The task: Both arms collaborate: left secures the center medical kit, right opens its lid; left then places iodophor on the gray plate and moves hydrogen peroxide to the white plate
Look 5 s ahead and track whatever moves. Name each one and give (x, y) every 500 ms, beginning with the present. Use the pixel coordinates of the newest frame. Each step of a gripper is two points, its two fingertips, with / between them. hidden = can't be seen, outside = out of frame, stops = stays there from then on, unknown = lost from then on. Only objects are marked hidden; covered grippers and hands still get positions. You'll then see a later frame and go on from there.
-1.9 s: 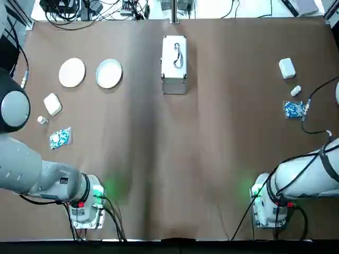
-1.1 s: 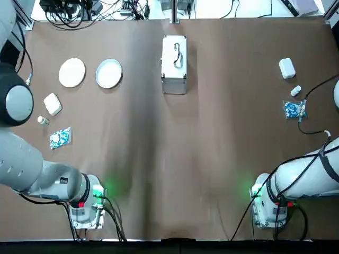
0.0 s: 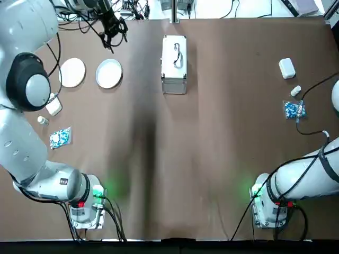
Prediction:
left gripper: (113, 53)/(127, 42) (130, 59)/(138, 45) (144, 65)/(146, 50) (152, 67)/(152, 53) (158, 71)/(158, 56) (159, 72)/(160, 59) (160, 70)/(160, 62) stops
right gripper: outside outside outside (254, 7)/(272, 3) (238, 12)/(255, 9) (210, 24)/(225, 25) (194, 31)/(207, 34) (178, 37)/(190, 43) (177, 43)/(187, 48) (175, 49)/(183, 53) (174, 52)/(180, 56)

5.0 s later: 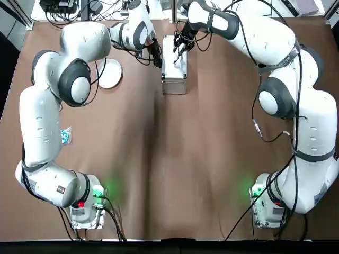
silver medical kit with hinged lid: (174, 64) (174, 64) (174, 64) (174, 64) (175, 63) (175, 62) (176, 60) (177, 59) (178, 59) stops
right gripper: (174, 52)/(180, 56) (174, 55)/(178, 58) (173, 57)/(176, 59) (173, 58)/(175, 60) (175, 57)/(177, 59) (180, 56)/(182, 58) (187, 56)/(189, 58) (194, 55)/(197, 58) (196, 56)/(198, 58) (198, 57)/(200, 59) (199, 58)/(201, 60)

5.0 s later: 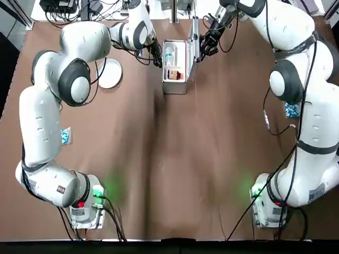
left gripper: (160, 68)/(160, 64) (160, 68)/(160, 64) (159, 68)/(159, 64) (157, 63)/(157, 59) (161, 62)/(161, 57) (171, 66)/(170, 61) (177, 70)/(177, 65) (179, 75)/(179, 68) (179, 79)/(179, 70) stops
right gripper: (199, 58)/(201, 60) (200, 57)/(205, 60) (201, 56)/(208, 61) (201, 55)/(210, 61) (207, 50)/(215, 57) (221, 36)/(231, 44) (240, 22)/(253, 28) (263, 11)/(280, 18) outside outside outside

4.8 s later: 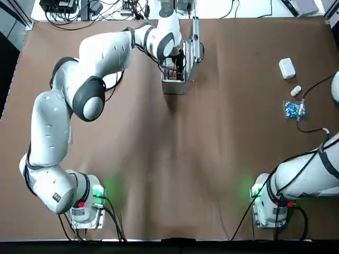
brown iodophor bottle with orange cap: (175, 75) (175, 75) (175, 75) (175, 75) (174, 75) (174, 74) (174, 72) (171, 56) (169, 48) (165, 47) (147, 31)
white plastic tray: (174, 61) (174, 61) (174, 61) (174, 61) (174, 61) (174, 61) (174, 60) (174, 55) (174, 56) (174, 61) (174, 61)
left gripper: (180, 81)/(180, 70) (180, 80)/(180, 70) (179, 80)/(179, 70) (179, 80)/(179, 71) (178, 79)/(178, 72) (178, 78)/(178, 71) (177, 76)/(177, 69) (175, 60)/(175, 53) (173, 52)/(173, 46) (169, 50)/(168, 44) (152, 34)/(150, 27)

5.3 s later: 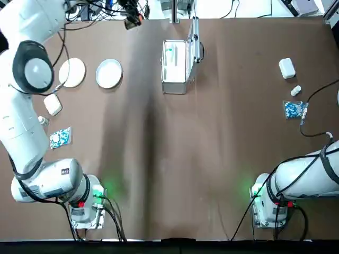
brown iodophor bottle with orange cap: (133, 21) (116, 19) (110, 22) (106, 25) (102, 29) (104, 44) (105, 58) (106, 70) stops
left gripper: (138, 24)/(136, 17) (117, 22)/(118, 15) (111, 24)/(113, 17) (105, 26)/(108, 20) (100, 30)/(104, 24) (101, 45)/(105, 38) (102, 59)/(106, 53) (102, 71)/(106, 63) (101, 74)/(107, 59) (99, 64)/(104, 46) (102, 51)/(107, 32)

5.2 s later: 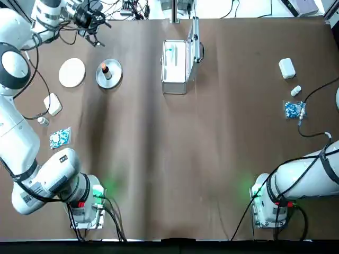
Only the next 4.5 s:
left gripper: (104, 46)/(111, 27) (122, 38)/(131, 20) (136, 39)/(147, 24) (147, 43)/(160, 30) (150, 46)/(164, 38) (154, 48)/(168, 45) (159, 51)/(171, 48) (163, 54)/(173, 52) (164, 57)/(173, 56) (165, 60)/(174, 59)

